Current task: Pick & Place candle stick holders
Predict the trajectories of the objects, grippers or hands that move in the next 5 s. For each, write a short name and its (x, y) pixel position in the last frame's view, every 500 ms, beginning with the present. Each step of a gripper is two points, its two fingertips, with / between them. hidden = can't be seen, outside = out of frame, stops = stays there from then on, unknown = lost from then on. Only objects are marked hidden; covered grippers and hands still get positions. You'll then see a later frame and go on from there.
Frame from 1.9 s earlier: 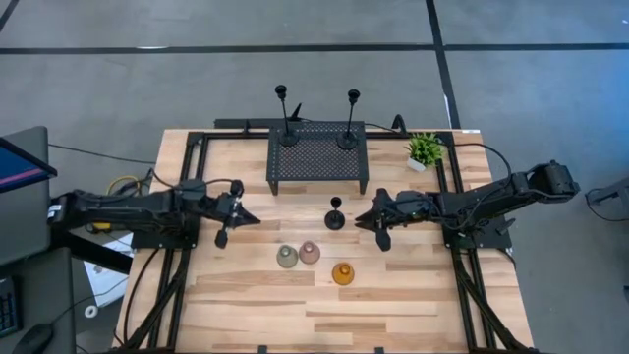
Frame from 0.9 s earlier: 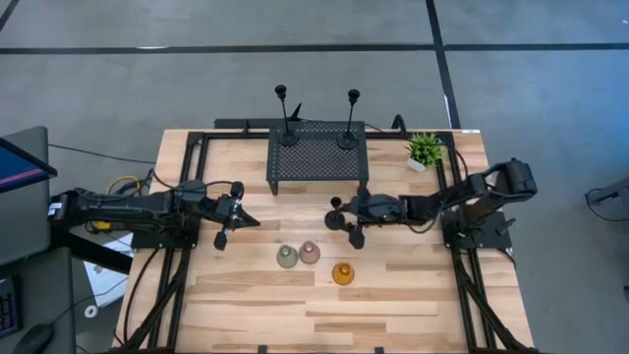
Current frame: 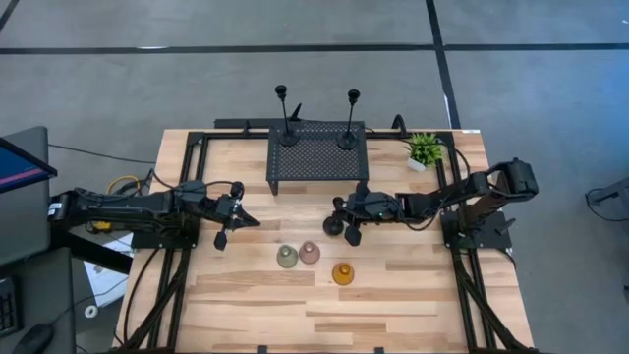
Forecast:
short black candlestick holder: (335, 218) (320, 211) (321, 182) (322, 159) (320, 154) (321, 149) (321, 155) stops
robot's right gripper: (333, 214)/(333, 213) (320, 207)/(320, 207) (314, 171)/(314, 171) (319, 151)/(319, 151) (320, 147)/(320, 147) (321, 142)/(321, 142) (322, 149)/(322, 149) (319, 151)/(320, 149) (317, 156)/(321, 150) (328, 171)/(330, 166) (324, 173)/(324, 173)

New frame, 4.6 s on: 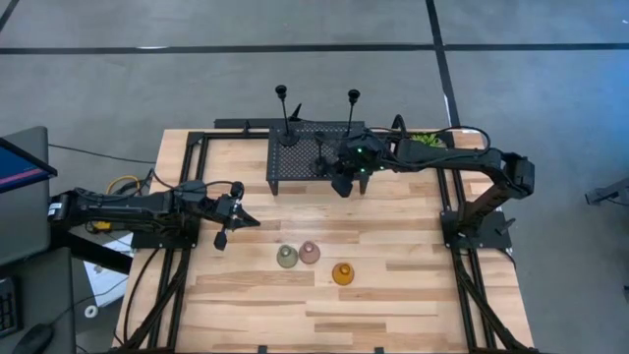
robot's right gripper: (328, 173)/(330, 168) (323, 177)/(323, 177) (314, 186)/(314, 186) (316, 178)/(316, 178) (317, 165)/(317, 165) (315, 153)/(315, 153) (314, 157)/(314, 157) (315, 164)/(315, 164) (308, 171)/(308, 171) (308, 165)/(308, 165) (308, 149)/(308, 149)

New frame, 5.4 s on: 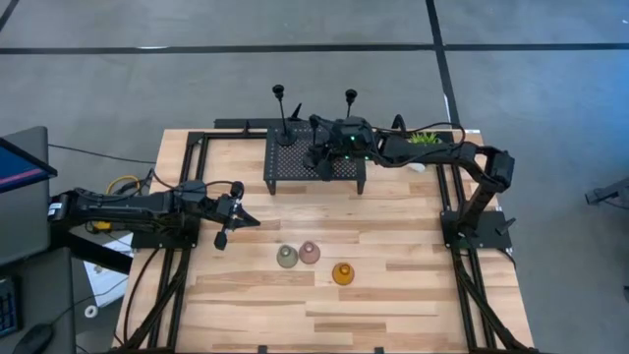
short black candlestick holder: (312, 149) (313, 152) (313, 152) (313, 152) (313, 152) (313, 152) (313, 147) (313, 137) stops
robot's right gripper: (309, 148)/(309, 148) (310, 162)/(310, 162) (317, 152)/(317, 152) (315, 147)/(317, 142) (305, 150)/(310, 141) (307, 143)/(307, 143) (308, 124)/(309, 124) (310, 124)/(310, 124) (306, 129)/(306, 129) stops

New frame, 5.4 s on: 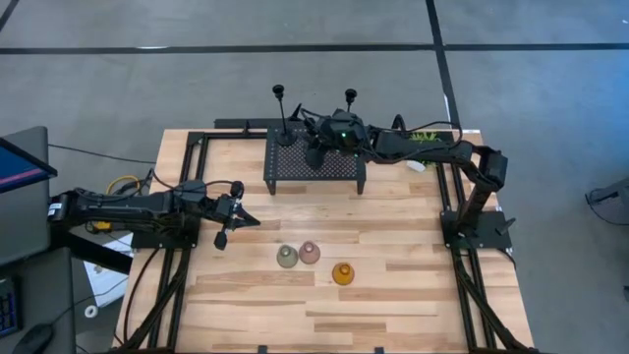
robot's right gripper: (304, 137)/(307, 132) (305, 144)/(312, 134) (316, 151)/(323, 140) (358, 194)/(361, 185) (365, 224)/(366, 218) (366, 249)/(366, 246) (368, 264)/(367, 261) (360, 268)/(360, 267) (357, 275)/(354, 262) (357, 279)/(352, 258) (354, 276)/(350, 255)

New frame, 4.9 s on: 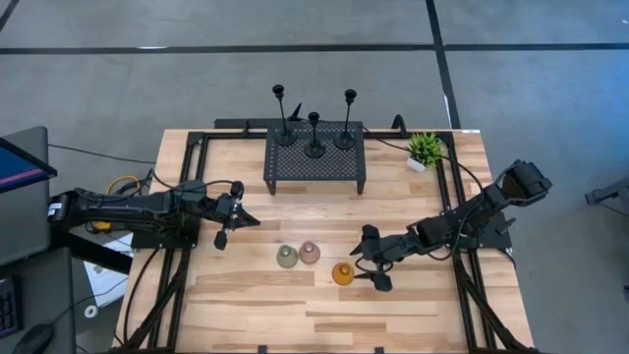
amber glass candle holder: (343, 273) (343, 273) (343, 273) (343, 273) (343, 273) (345, 274) (343, 262) (340, 230) (338, 195) (340, 170) (340, 163)
robot's right gripper: (354, 277)/(350, 256) (351, 275)/(348, 254) (351, 280)/(348, 259) (343, 285)/(339, 264) (341, 280)/(339, 266) (340, 277)/(339, 269) (339, 265)/(338, 257) (337, 230)/(337, 222) (333, 192)/(335, 185) (336, 164)/(340, 157) (335, 159)/(339, 153)

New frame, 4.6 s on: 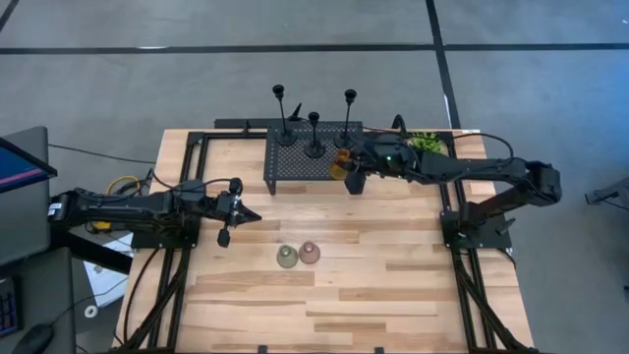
robot's left gripper: (261, 218)/(261, 218) (261, 218)/(261, 218) (261, 218)/(261, 218) (261, 218)/(261, 218) (261, 218)/(261, 218) (261, 218)/(261, 218) (261, 218)/(261, 218) (262, 219)/(262, 219) (264, 221)/(264, 221) (266, 229)/(265, 230) (265, 246)/(265, 246)
robot's right gripper: (336, 161)/(339, 155) (334, 158)/(338, 153) (337, 157)/(340, 151) (335, 160)/(342, 149) (350, 167)/(356, 153) (359, 227)/(359, 210) (350, 249)/(353, 231) (337, 250)/(341, 233) (336, 246)/(340, 229) (334, 238)/(340, 222) (334, 238)/(340, 222)

